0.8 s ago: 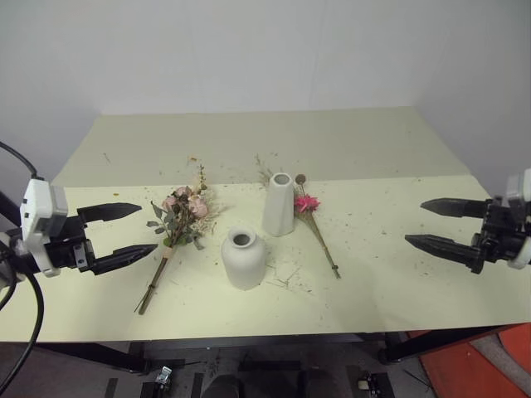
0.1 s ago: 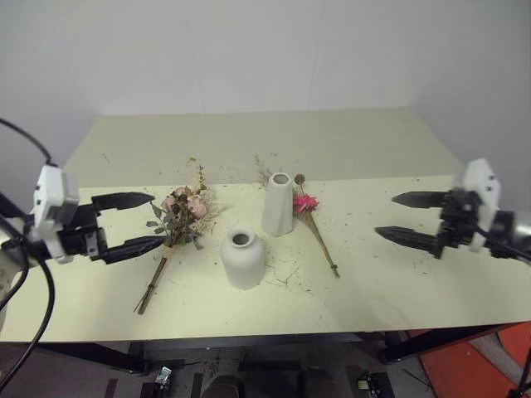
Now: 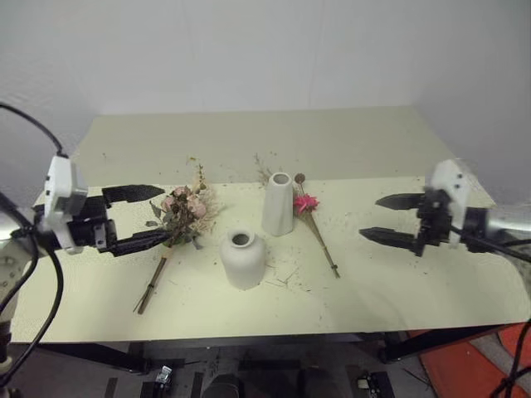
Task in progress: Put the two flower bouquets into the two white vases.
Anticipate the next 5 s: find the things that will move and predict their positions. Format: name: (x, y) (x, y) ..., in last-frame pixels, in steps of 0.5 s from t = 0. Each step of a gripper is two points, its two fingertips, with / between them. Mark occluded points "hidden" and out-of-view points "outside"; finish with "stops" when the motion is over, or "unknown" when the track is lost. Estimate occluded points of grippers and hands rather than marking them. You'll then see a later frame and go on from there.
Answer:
dried grass bouquet with bright pink flower: (304, 209) (300, 206) (298, 206) (296, 206) (314, 174) (326, 100) (293, 65) (275, 64) (262, 81) (267, 100) (269, 119)
bouquet with pale pink roses: (178, 224) (173, 224) (170, 225) stops
left gripper: (165, 192)/(174, 233) (182, 185)/(188, 225) (182, 175)/(189, 215) (182, 164)/(190, 205) (176, 157)/(186, 195) (167, 160)/(180, 193) (159, 165)/(172, 197) (155, 167)/(167, 199) (156, 167)/(168, 199) (157, 167)/(170, 199) (160, 168)/(172, 200)
right gripper: (375, 202)/(358, 231) (319, 205)/(315, 210) (316, 216)/(312, 222) (313, 227)/(308, 234) (328, 208)/(325, 214) (325, 157)/(323, 161) (281, 125)/(279, 128) (265, 129)/(263, 132) (260, 150)/(257, 153) (269, 158)/(251, 170) (277, 182)/(258, 204)

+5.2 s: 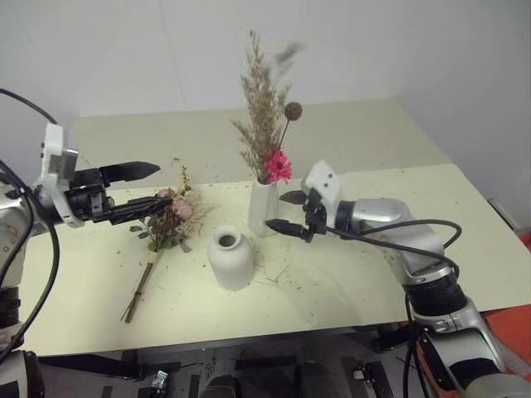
dried grass bouquet with bright pink flower: (268, 127) (275, 126) (279, 125) (280, 125) (285, 125) stops
bouquet with pale pink roses: (167, 227) (170, 226) (173, 224) (168, 222) (172, 66) (207, 54) (246, 81) (247, 95) (241, 111) (232, 165) (230, 167)
left gripper: (161, 168)/(173, 200) (149, 199)/(166, 224) (161, 243)/(171, 257) (153, 233)/(157, 239) (177, 129)/(181, 134) (220, 104)/(224, 108) (250, 146)/(254, 149) (251, 159)/(256, 163) (246, 180)/(253, 184) (218, 200)/(227, 226) (192, 219)/(197, 250)
right gripper: (279, 197)/(265, 222) (295, 208)/(285, 236) (303, 199)/(300, 235) (323, 194)/(319, 231) (344, 204)/(341, 240) (346, 207)/(345, 243) (347, 210)/(344, 245) (347, 209)/(344, 244) (347, 209)/(344, 244) (346, 201)/(343, 237) (342, 201)/(339, 236)

